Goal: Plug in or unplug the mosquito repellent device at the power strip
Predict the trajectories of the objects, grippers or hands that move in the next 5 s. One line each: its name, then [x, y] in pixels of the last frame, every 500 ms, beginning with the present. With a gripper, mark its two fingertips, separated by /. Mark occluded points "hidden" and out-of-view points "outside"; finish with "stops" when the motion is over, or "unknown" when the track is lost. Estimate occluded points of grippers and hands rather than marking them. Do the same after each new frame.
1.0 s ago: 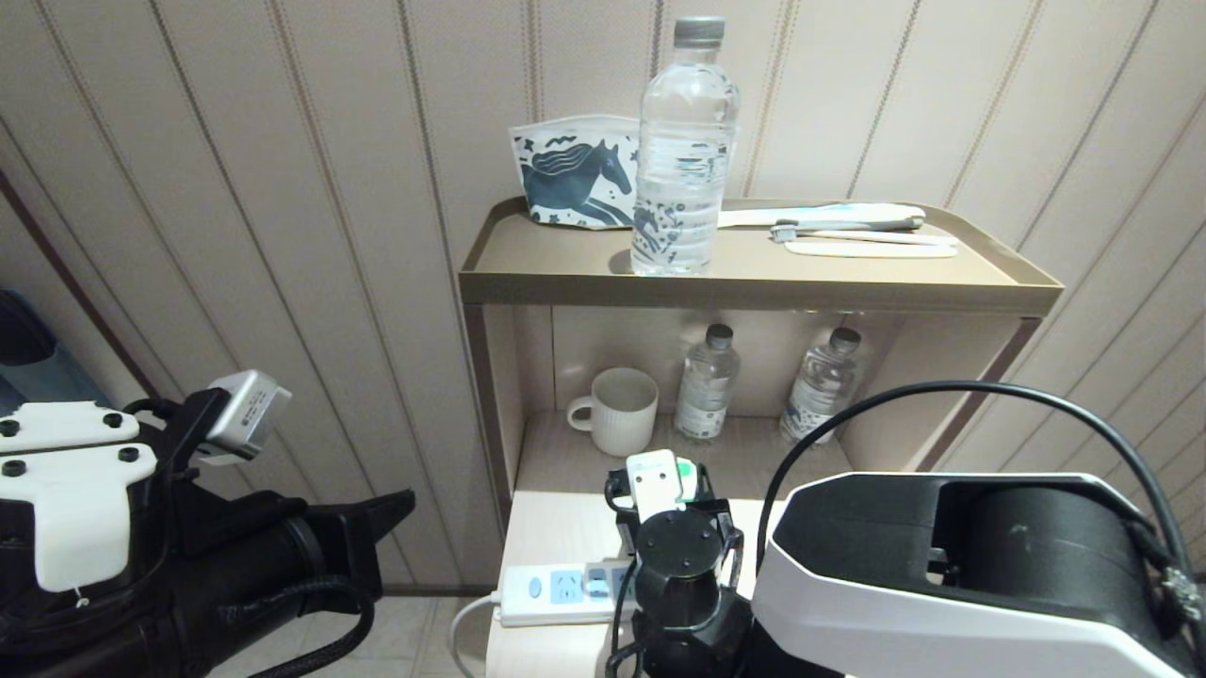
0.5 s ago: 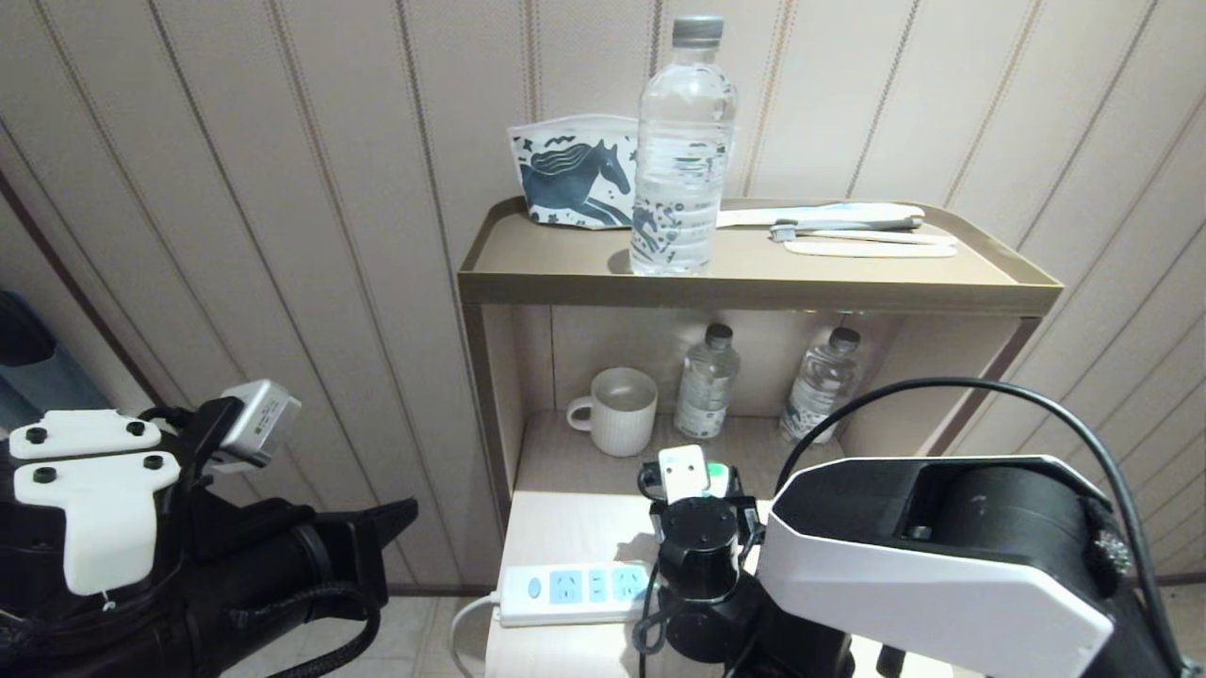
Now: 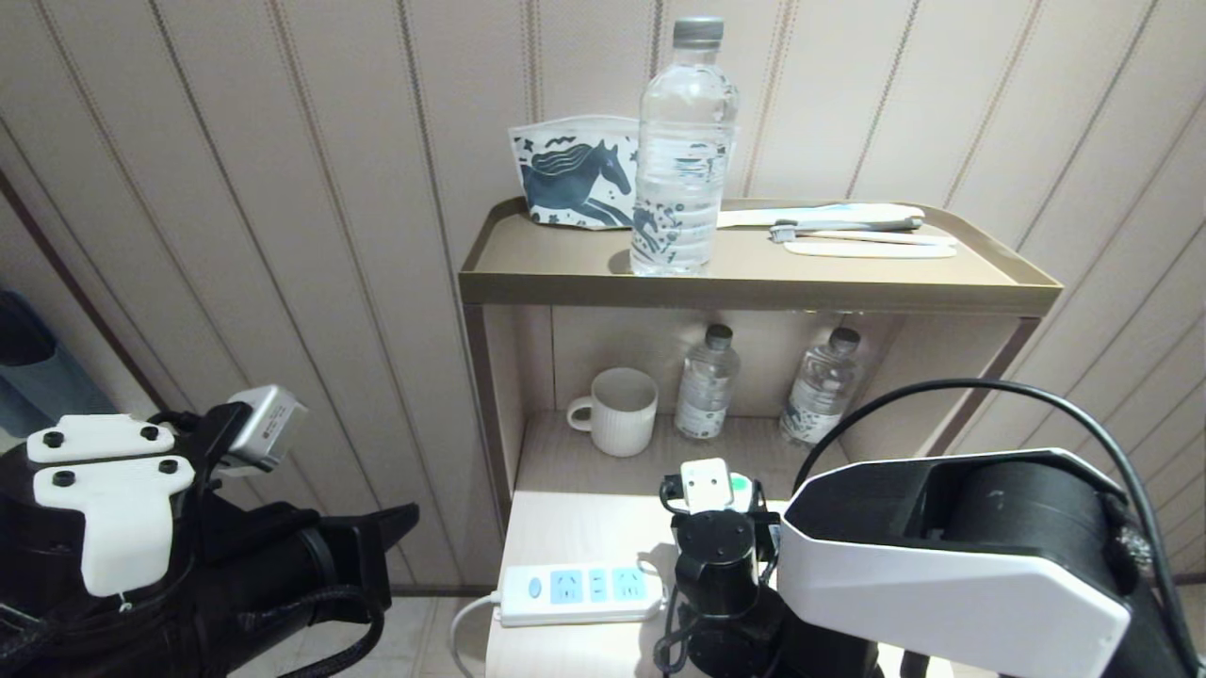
robot's left gripper: [419, 525]/[421, 525] [420, 526]/[422, 526] [419, 526]/[422, 526] [420, 526]/[422, 526] [420, 526]/[422, 526] [411, 511]/[413, 511] [266, 544]/[268, 544] outside outside outside outside
robot's right gripper: [704, 493]/[748, 488] [708, 494]/[753, 490] [716, 495]/[765, 490] [709, 498]/[785, 491] [715, 492]/[807, 484] [762, 492]/[845, 482] [942, 504]/[946, 504] outside outside outside outside

